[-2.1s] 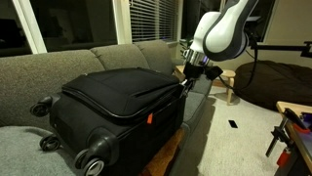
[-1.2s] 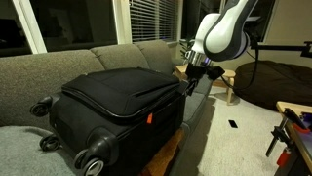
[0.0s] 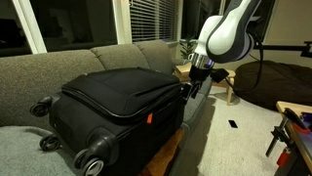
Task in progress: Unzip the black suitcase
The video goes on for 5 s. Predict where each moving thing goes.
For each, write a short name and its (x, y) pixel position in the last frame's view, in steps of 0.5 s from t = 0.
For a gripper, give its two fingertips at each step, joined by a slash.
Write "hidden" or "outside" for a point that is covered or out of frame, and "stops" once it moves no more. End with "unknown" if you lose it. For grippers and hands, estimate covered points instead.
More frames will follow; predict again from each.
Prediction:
gripper: (193, 97)/(185, 103) (191, 96)/(183, 102) (192, 96)/(184, 101) (193, 97)/(185, 102) (194, 93)/(186, 98) (194, 91)/(185, 95) (192, 90)/(183, 94) (191, 90)/(183, 94) (192, 90)/(184, 94) stops

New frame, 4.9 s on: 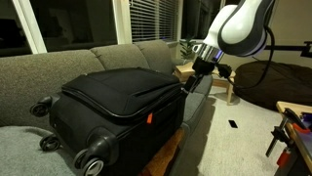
gripper: (191, 92)/(185, 97) (188, 93)/(184, 97) (186, 95)/(185, 96) (186, 96)/(185, 96) (186, 96)/(185, 96) (185, 96)/(185, 97) (185, 96)/(184, 96) stops

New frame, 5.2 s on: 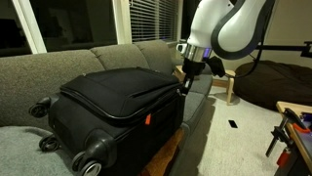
metal zipper pull: (180, 92) (179, 94) (177, 95) (174, 97) (171, 100) (168, 102) (166, 105) (162, 108) (158, 111) (157, 113) (155, 115)
gripper: (183, 97)/(183, 98) (182, 98)/(182, 99) (181, 100)/(181, 101) (178, 103)/(178, 103) (175, 105)/(175, 106) (172, 108)/(172, 109) (171, 109)/(171, 111) (166, 113)/(166, 115) (164, 116)/(164, 117) (163, 117)/(163, 118) (161, 118)/(161, 120)

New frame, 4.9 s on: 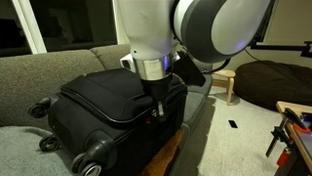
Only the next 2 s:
metal zipper pull: (156, 114) (152, 117) (146, 123) (140, 131) hidden
gripper: (162, 118)/(162, 119) (158, 120)/(159, 122) (154, 124)/(154, 126) (148, 131)/(148, 133) (145, 134)/(146, 139)

